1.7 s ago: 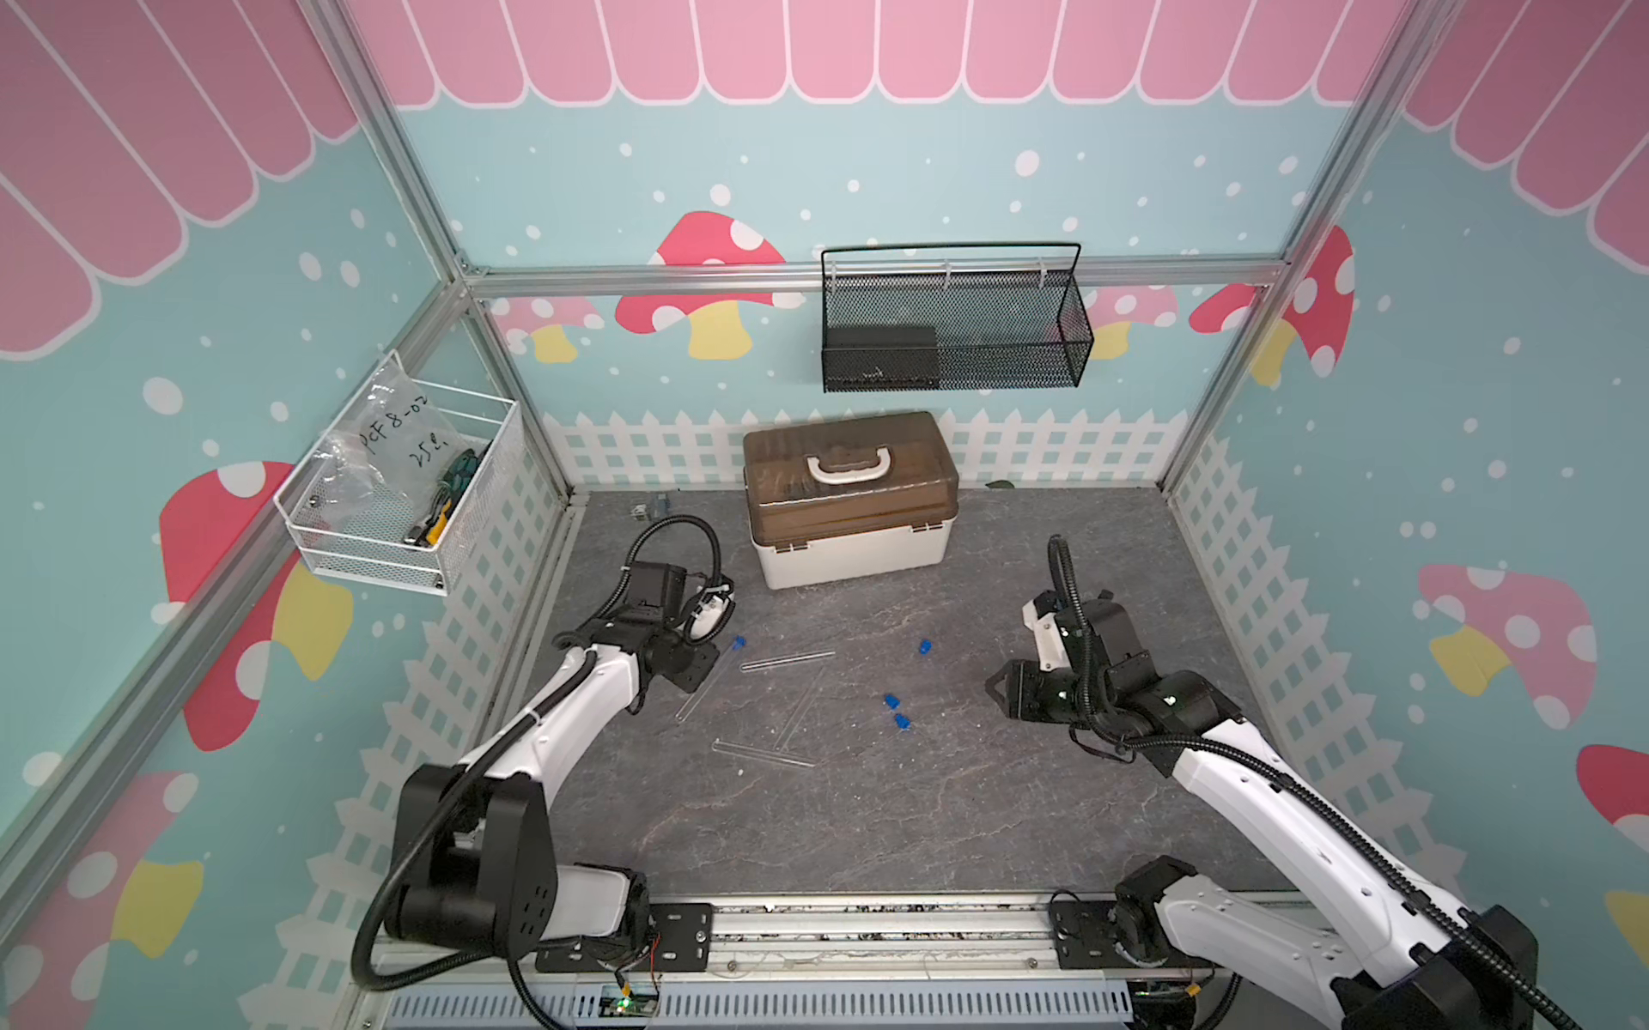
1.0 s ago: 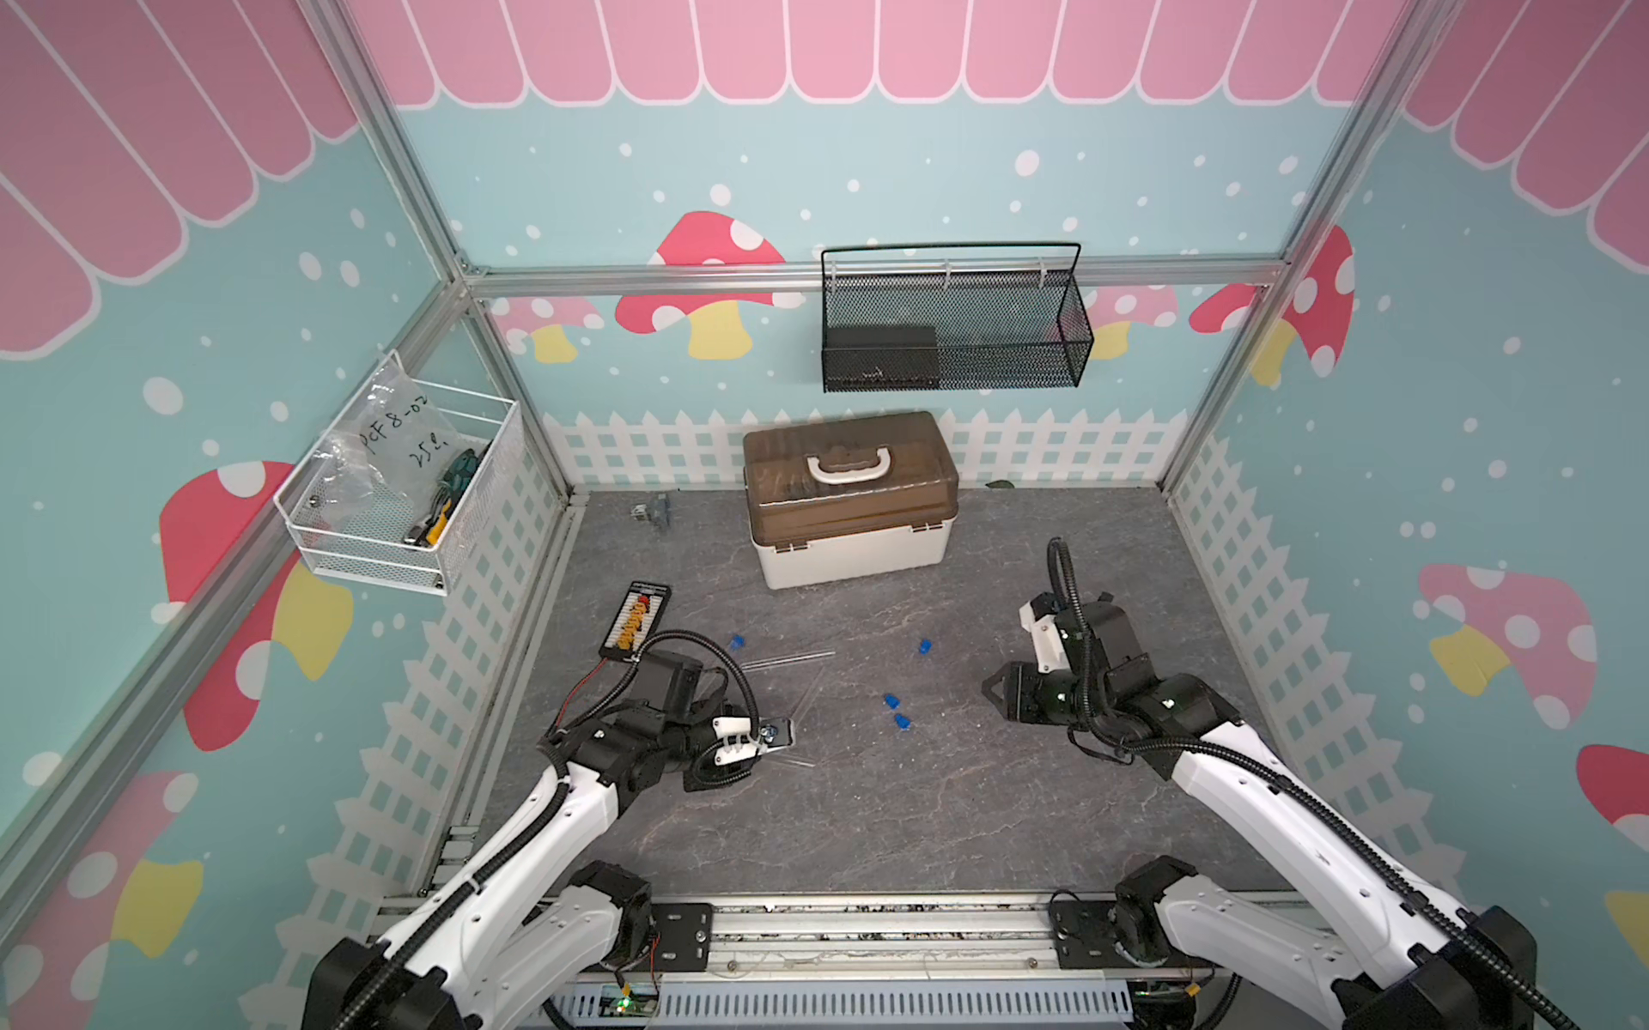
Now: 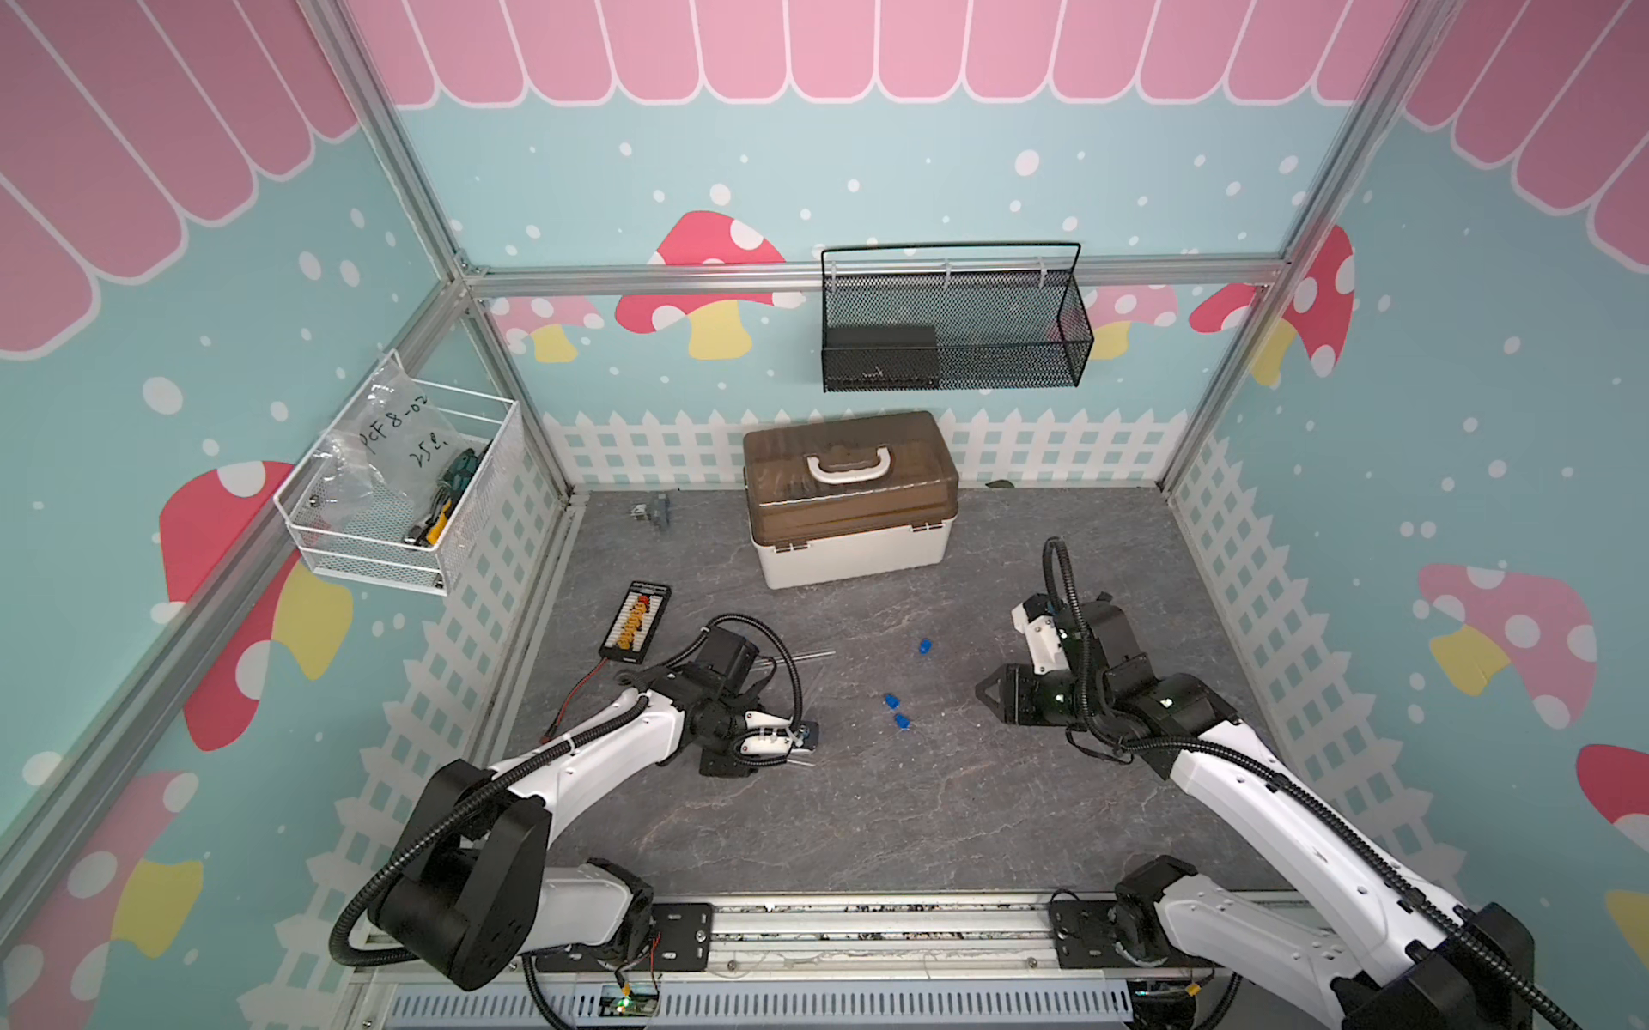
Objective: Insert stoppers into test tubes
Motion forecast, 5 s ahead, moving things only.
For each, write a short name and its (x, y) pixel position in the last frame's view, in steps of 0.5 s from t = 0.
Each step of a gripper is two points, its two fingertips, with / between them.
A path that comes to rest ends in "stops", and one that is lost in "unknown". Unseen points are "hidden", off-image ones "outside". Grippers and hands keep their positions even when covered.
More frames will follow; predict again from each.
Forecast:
clear test tube: (765, 754) (765, 754) (765, 754) (766, 753) (773, 740) (789, 710) (799, 698) stops
robot's left gripper: (760, 736)/(756, 764) (759, 745)/(756, 767) (759, 752)/(755, 771) (757, 756)/(755, 768) (758, 740)/(758, 749) (813, 692)/(815, 700) (829, 686)/(831, 693) (830, 691)/(832, 699) stops
robot's right gripper: (978, 690)/(1002, 691) (978, 690)/(1002, 691) (978, 691)/(1003, 692) (979, 692)/(1003, 693) (975, 698)/(997, 698) (905, 689)/(927, 688) (867, 672)/(888, 673) (859, 669)/(875, 670) (853, 680)/(865, 680) stops

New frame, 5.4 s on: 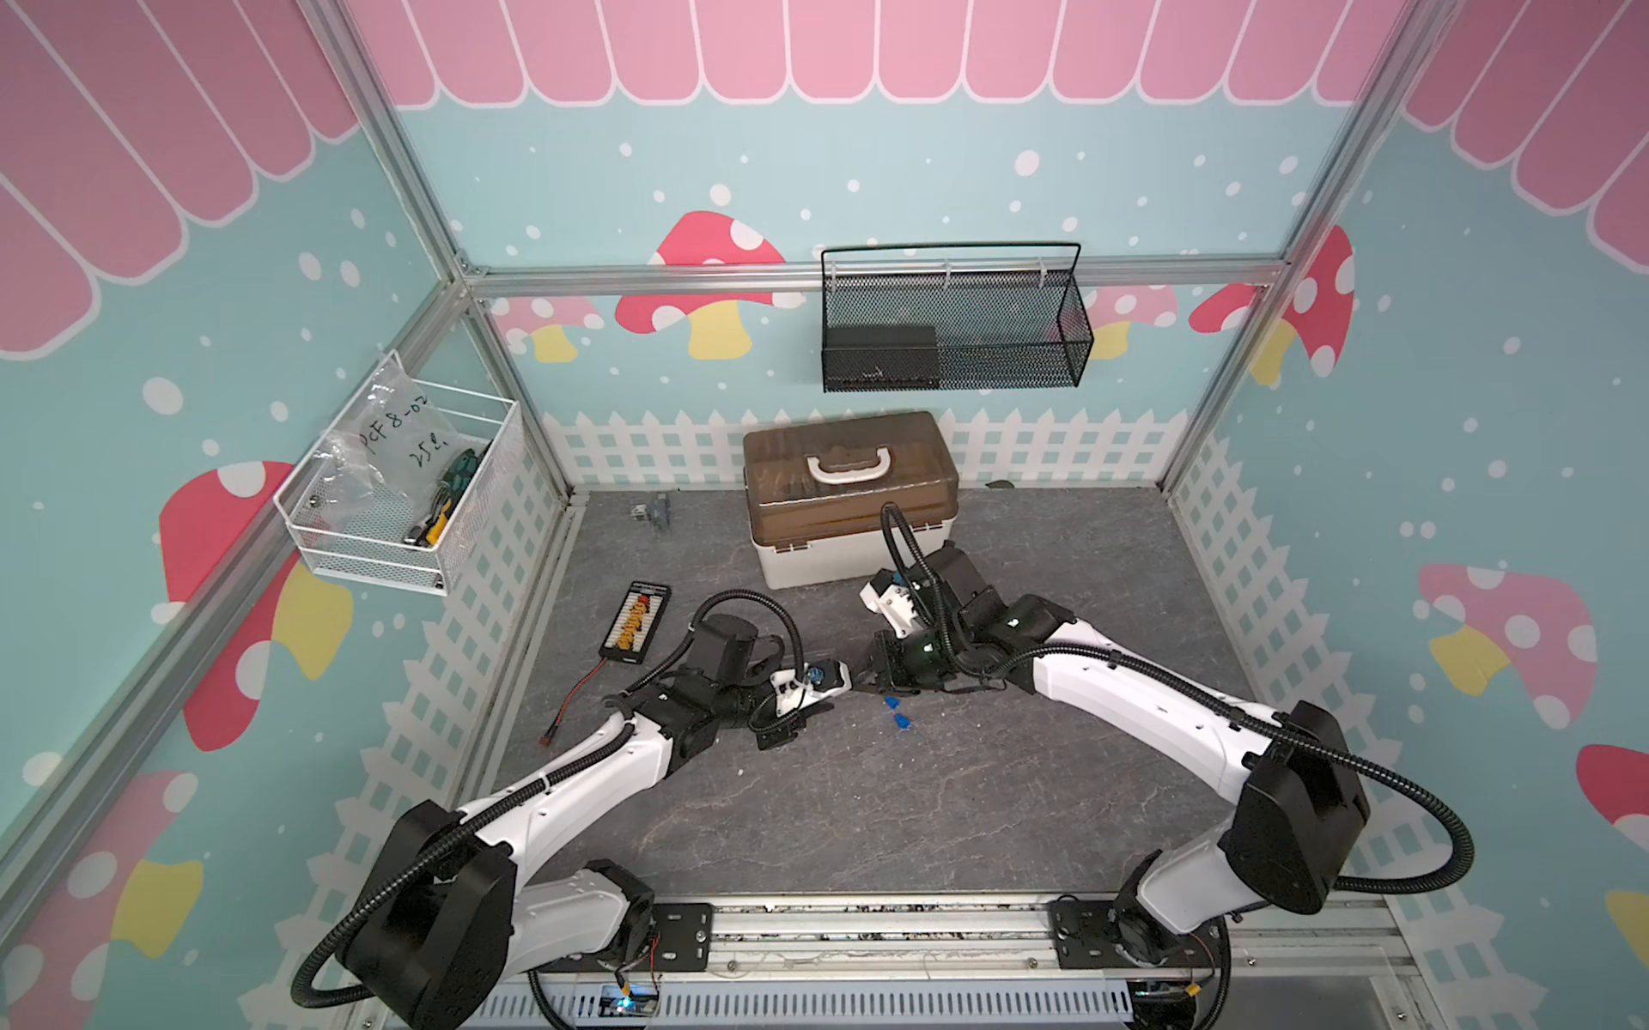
robot's right gripper: (847, 682)/(852, 683) (865, 650)/(881, 650) (926, 685)/(943, 671) (911, 724)/(926, 706) (896, 724)/(909, 708) stops

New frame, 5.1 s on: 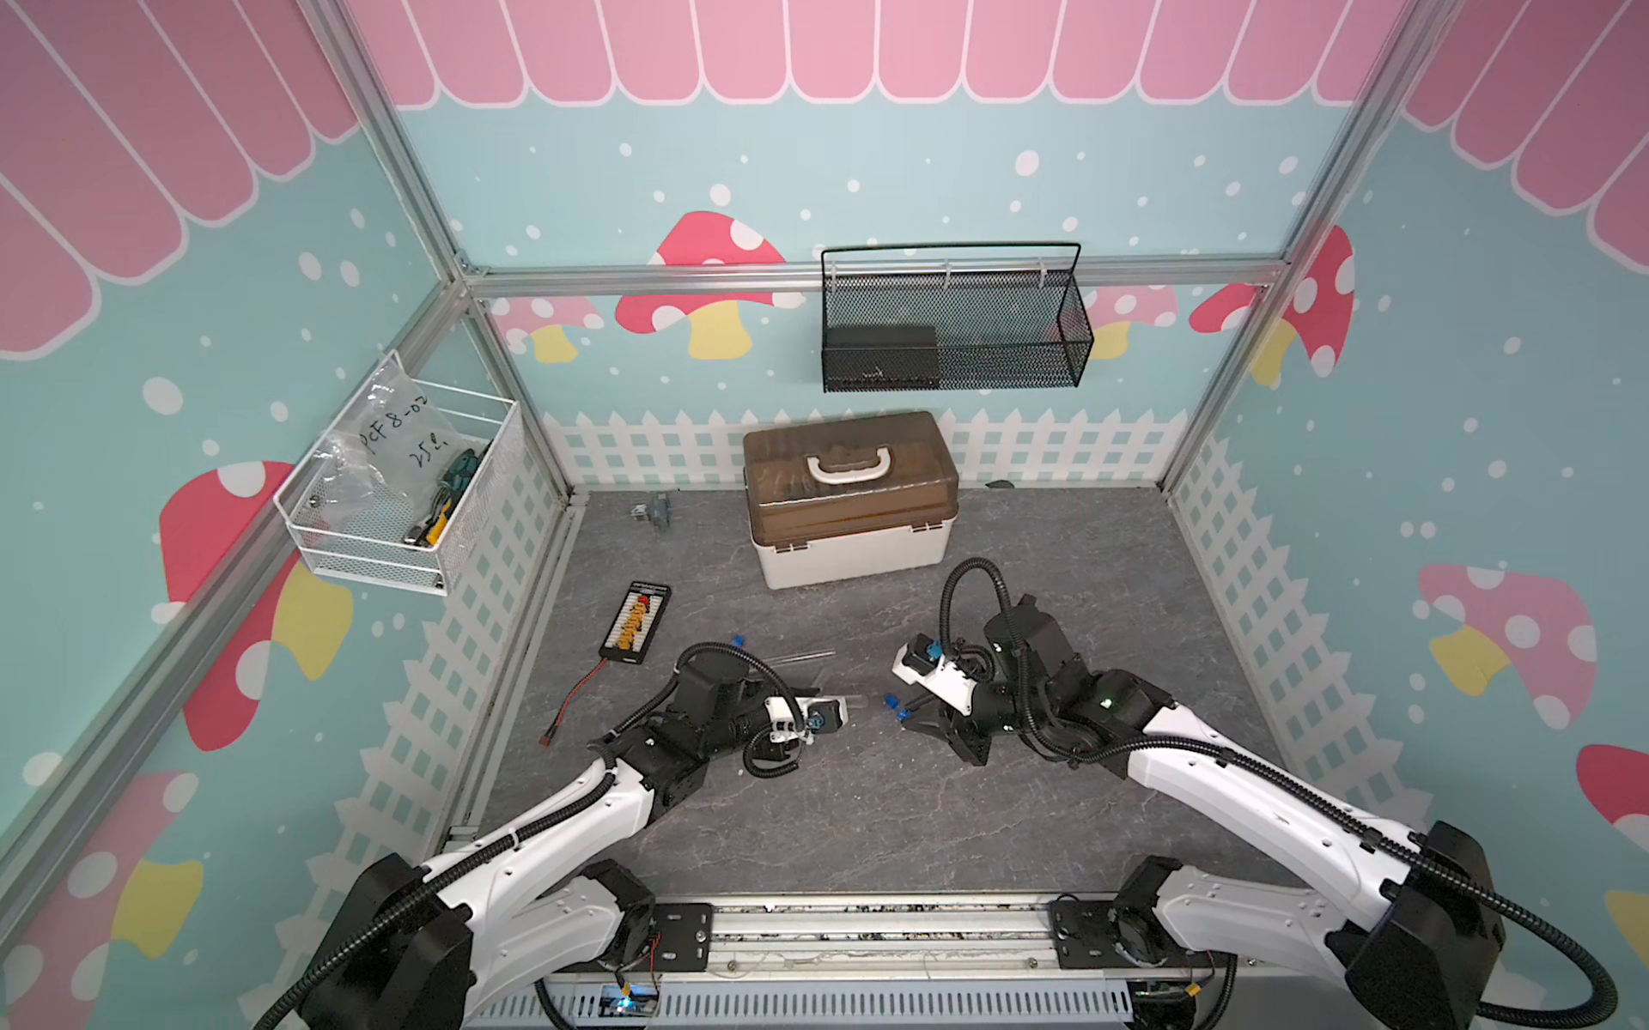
clear test tube: (814, 700) (816, 703) (817, 703) (815, 705) (813, 707) (812, 708) (826, 700) (840, 689) (851, 675) stops
blue stopper: (902, 716) (885, 712) (871, 708) (868, 712) (867, 717) (866, 721) (880, 701) (886, 675) (866, 633) stops
robot's left gripper: (816, 693)/(817, 702) (818, 692)/(819, 701) (819, 693)/(820, 702) (816, 693)/(817, 702) (812, 691)/(813, 700) (811, 696)/(811, 704) (849, 713)/(849, 721) (863, 674)/(868, 682) (867, 660)/(872, 668) stops
robot's right gripper: (904, 722)/(907, 715) (880, 717)/(882, 709) (876, 718)/(878, 710) (872, 714)/(874, 708) (871, 718)/(873, 713) (864, 725)/(867, 722) (853, 684)/(869, 656) (914, 639)/(935, 638) (877, 619)/(889, 633) (867, 624)/(876, 636) (865, 625)/(873, 635)

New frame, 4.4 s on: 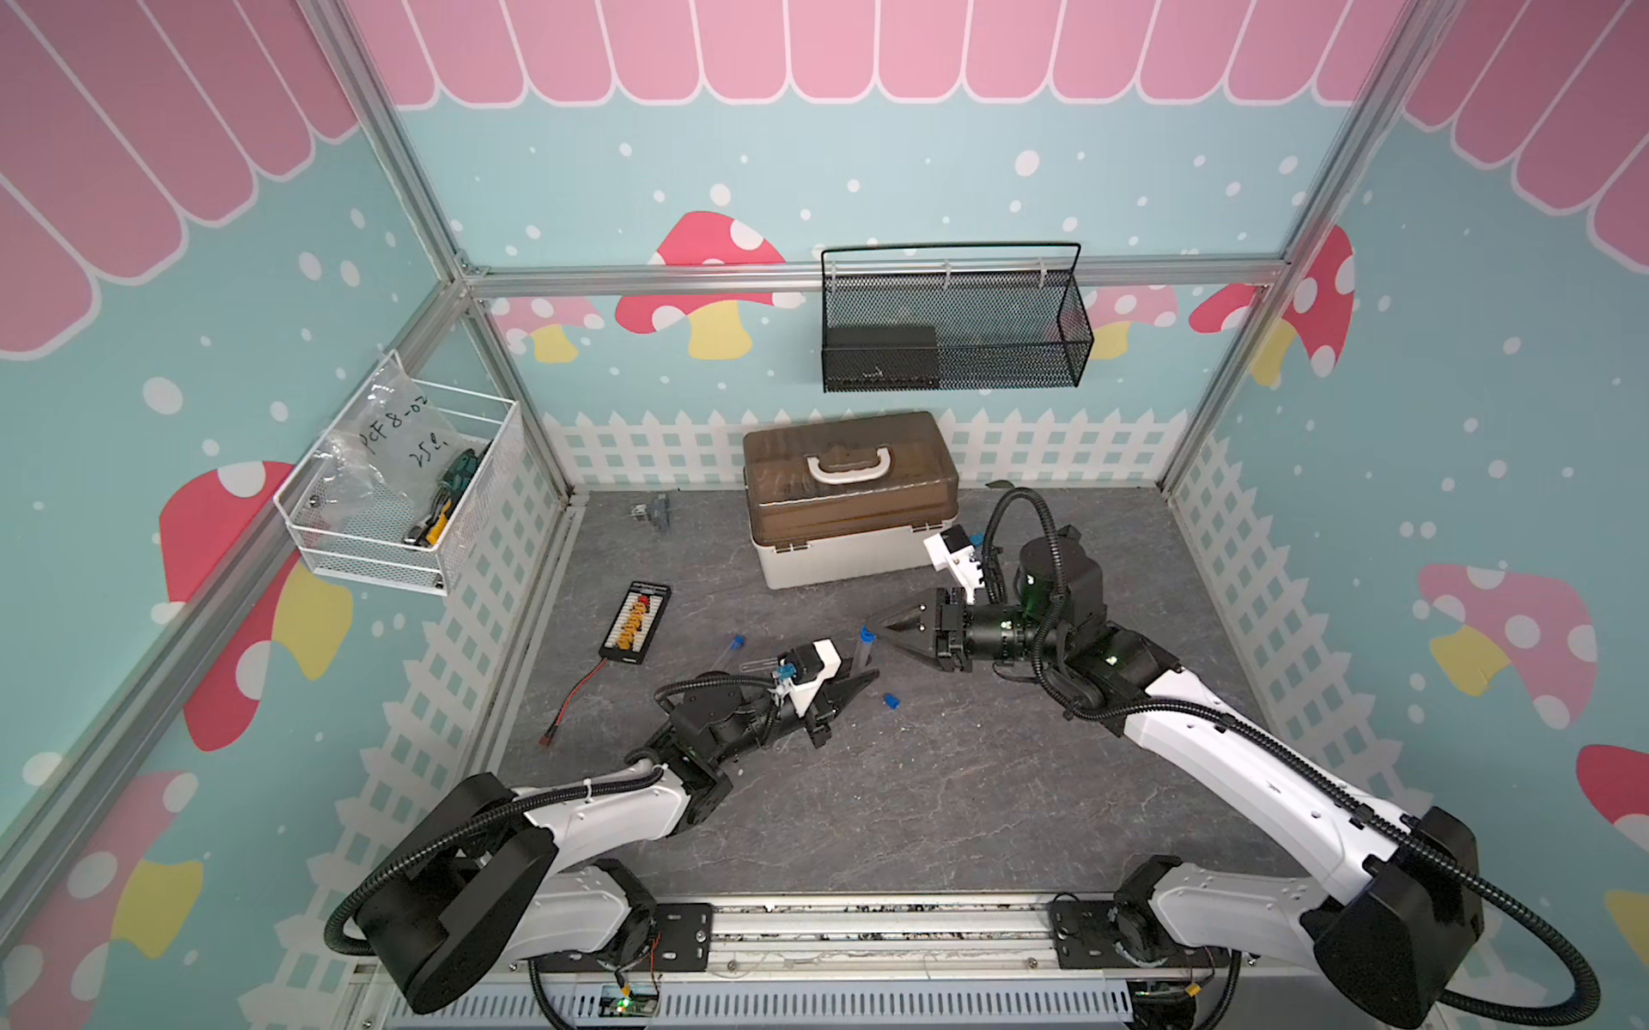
clear test tube: (853, 675) (851, 676) (850, 676) (850, 672) (850, 669) (848, 664) (846, 662) (839, 664) (844, 654) (806, 663) (758, 691)
robot's left gripper: (871, 662)/(876, 671) (873, 663)/(877, 671) (871, 666)/(876, 674) (875, 659)/(879, 667) (876, 657)/(880, 666) (879, 649)/(883, 658) (879, 642)/(884, 651) (870, 643)/(874, 652) (870, 641)/(874, 650) (825, 664)/(830, 672) (743, 693)/(749, 699)
robot's right gripper: (868, 623)/(878, 635) (866, 624)/(873, 635) (867, 627)/(873, 636) (868, 624)/(873, 630) (869, 624)/(873, 629) (870, 616)/(873, 621) (873, 612)/(875, 616) (874, 620)/(876, 624) (887, 604)/(895, 613) (930, 622)/(951, 630) (942, 655)/(967, 661)

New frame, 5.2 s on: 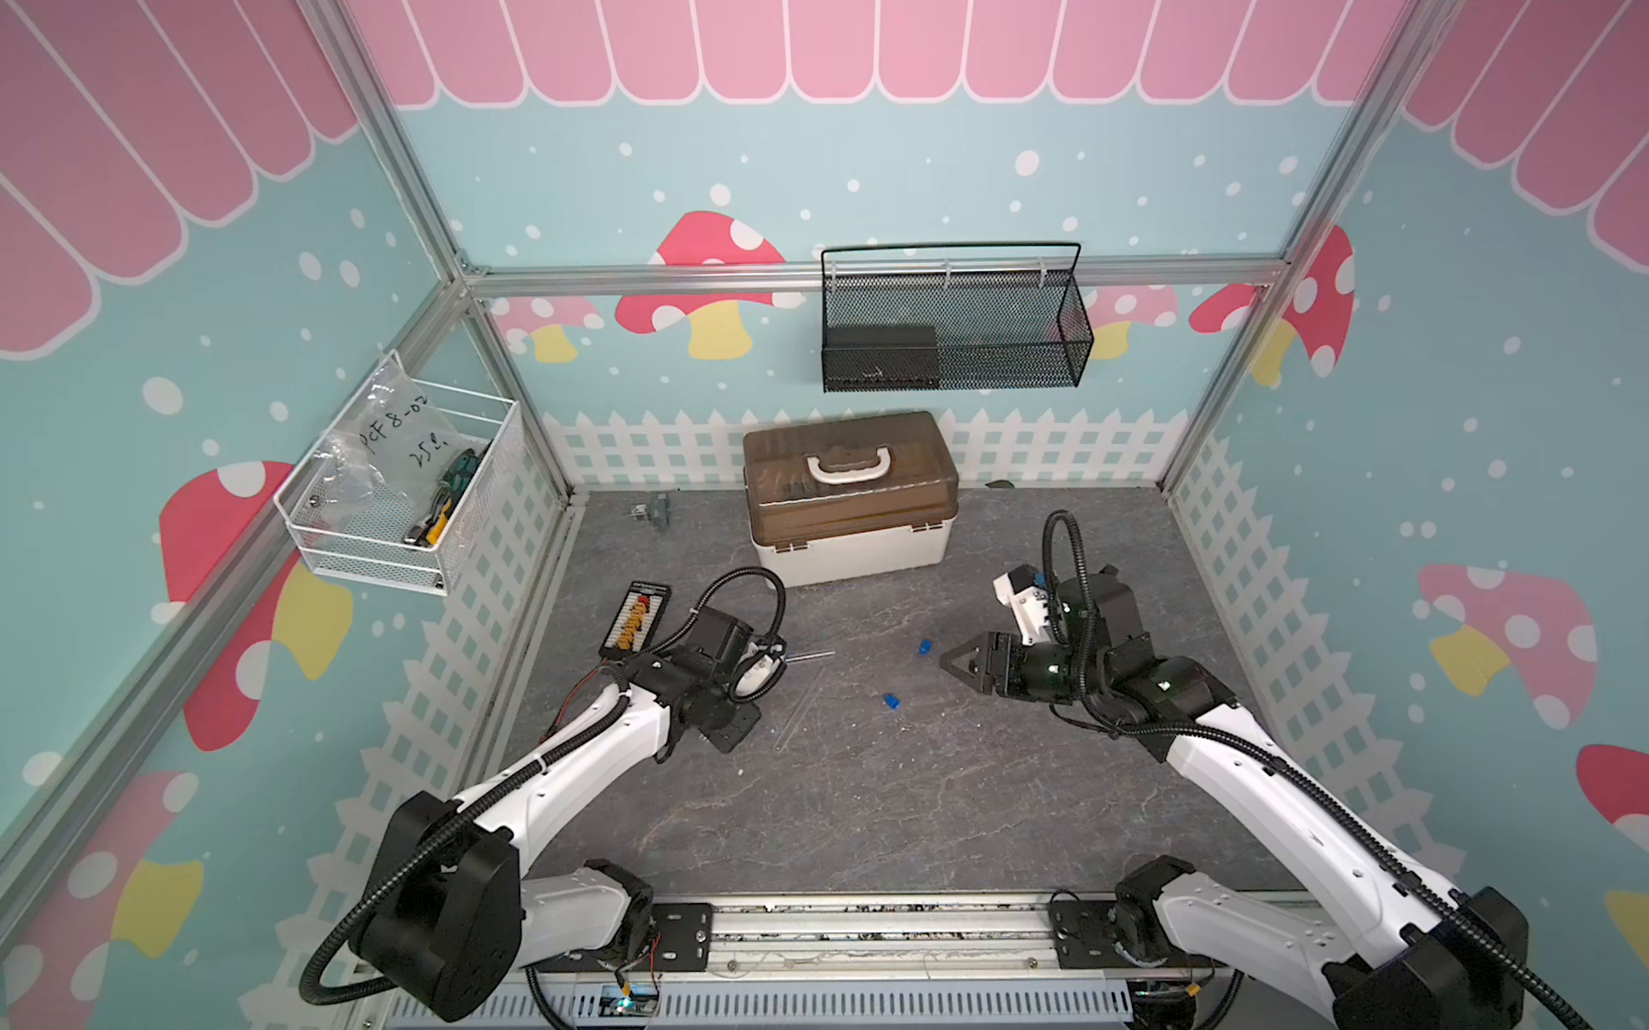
robot's left gripper: (732, 709)/(738, 714) (720, 739)/(726, 745) (717, 739)/(723, 745) (714, 734)/(723, 745) (719, 699)/(736, 715) (784, 677)/(804, 690) (797, 698)/(819, 709) (795, 706)/(815, 717) (803, 706)/(815, 713) (803, 707)/(812, 712) (813, 683)/(822, 688)

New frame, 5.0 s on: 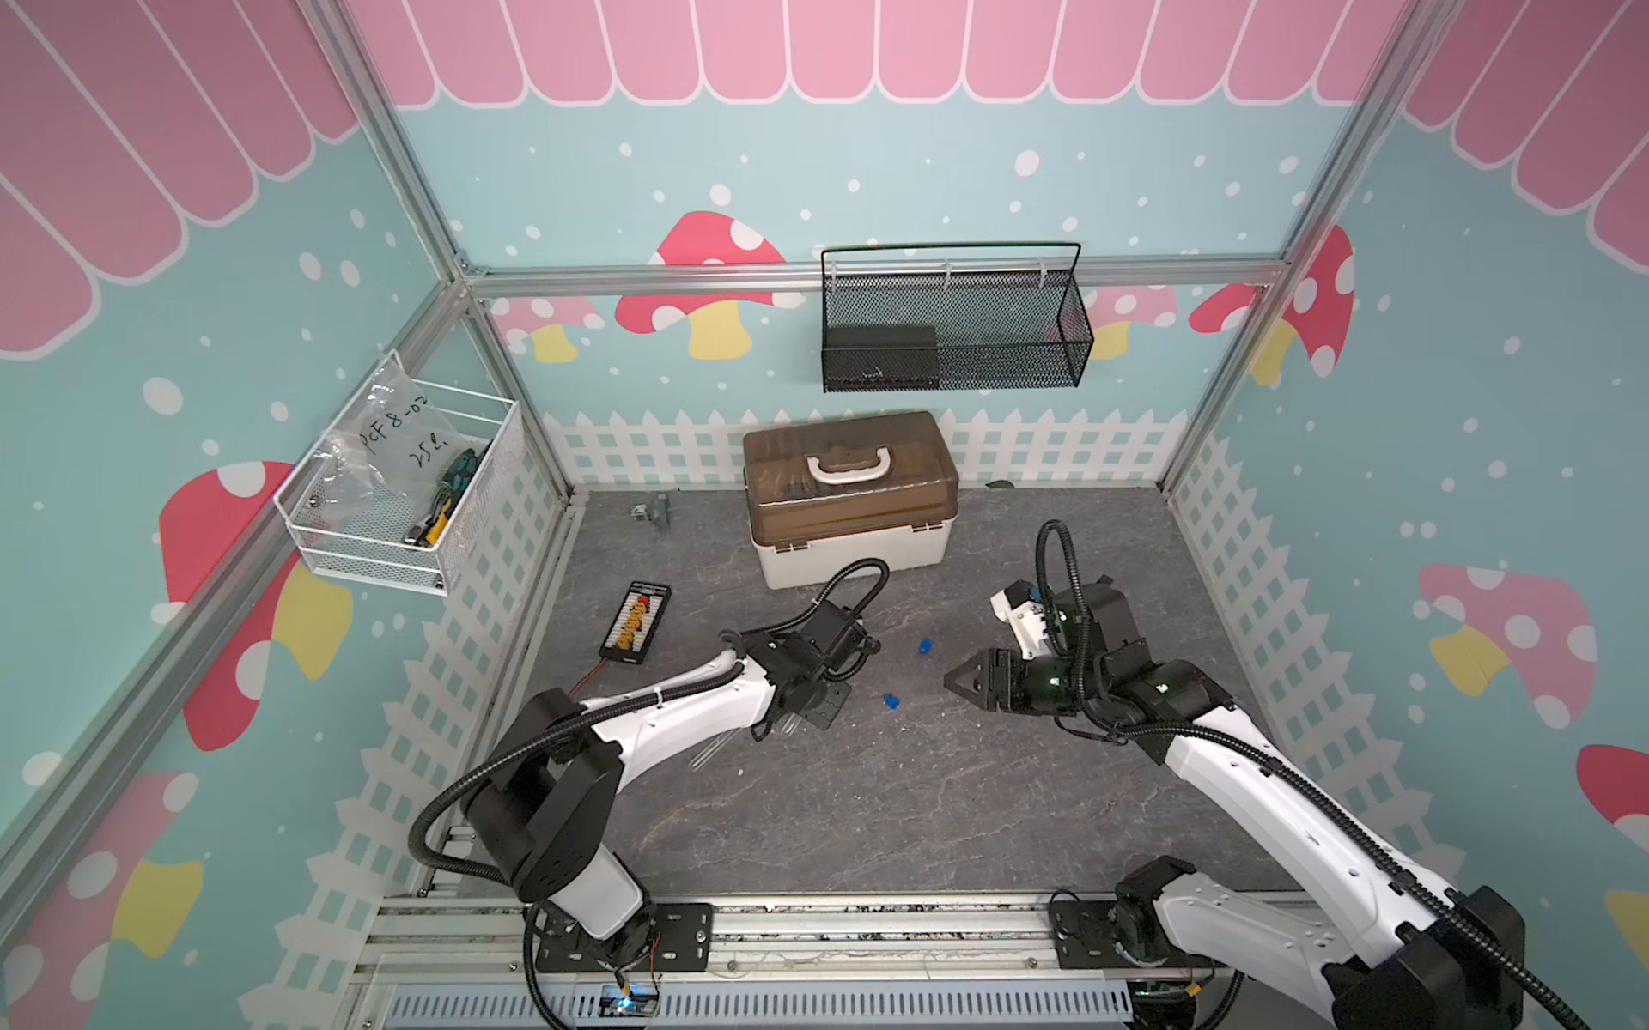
clear test tube: hidden (866, 680) (870, 682) (876, 685) (874, 686) (872, 687) (871, 688) (871, 688) (872, 680) (873, 672) (784, 587)
robot's left gripper: (811, 685)/(819, 690) (853, 673)/(857, 682) (873, 679)/(876, 690) (877, 682)/(879, 692) (878, 683)/(881, 694) (880, 685)/(883, 695) (881, 686)/(883, 697) (878, 678)/(884, 703) (880, 686)/(883, 698) (872, 684)/(874, 693) (778, 597)/(785, 602)
robot's right gripper: (947, 680)/(973, 684) (941, 667)/(969, 669) (919, 678)/(948, 682) (900, 675)/(920, 679) (898, 677)/(914, 681) (898, 681)/(908, 684) (899, 682)/(904, 684) (902, 681)/(906, 682) (903, 682)/(907, 683) (906, 662)/(920, 665) (916, 692)/(941, 679)

